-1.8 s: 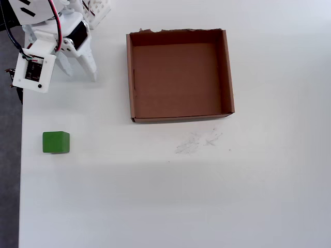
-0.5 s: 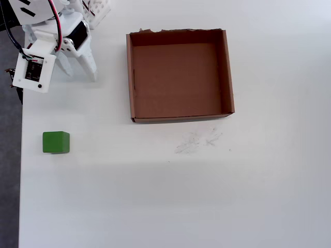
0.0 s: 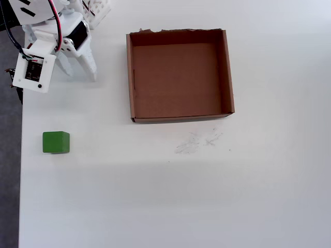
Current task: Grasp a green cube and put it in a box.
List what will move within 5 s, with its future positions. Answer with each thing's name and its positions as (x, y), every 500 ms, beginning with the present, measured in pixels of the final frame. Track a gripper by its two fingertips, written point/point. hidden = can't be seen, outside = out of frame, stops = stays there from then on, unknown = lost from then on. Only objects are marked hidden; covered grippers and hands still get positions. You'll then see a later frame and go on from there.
gripper: (75, 72)/(82, 74) (75, 72)/(82, 74) (75, 72)/(82, 74) (75, 72)/(82, 74) (75, 72)/(82, 74) (75, 72)/(82, 74) (75, 72)/(82, 74) (75, 72)/(82, 74) (72, 72)/(80, 75) (73, 72)/(80, 74) (77, 68)/(91, 72)

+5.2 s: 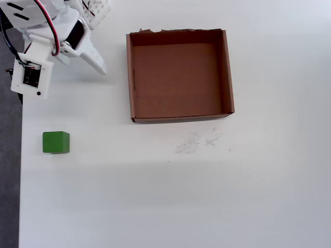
green cube: (56, 142) (56, 142) (56, 142) (56, 142) (56, 142) (59, 141) (65, 138) (102, 133) hidden hidden hidden
gripper: (72, 70)/(92, 76) (46, 103)/(74, 111) (40, 150)/(65, 154) (41, 154)/(64, 157) (50, 148)/(68, 150) (55, 149)/(61, 150) (57, 146)/(62, 147) (86, 138)/(92, 138) (148, 103)/(155, 102) (154, 84)/(160, 83) (142, 77)/(149, 76)

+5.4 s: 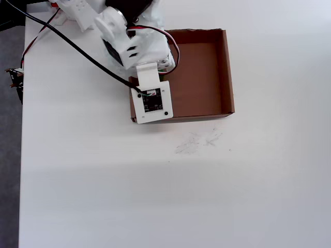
gripper: (140, 79)/(155, 78) (106, 103)/(116, 104) (80, 82)/(86, 82) (78, 78)/(83, 78) (79, 73)/(84, 73) (79, 72)/(84, 72) (79, 72)/(86, 72) stops

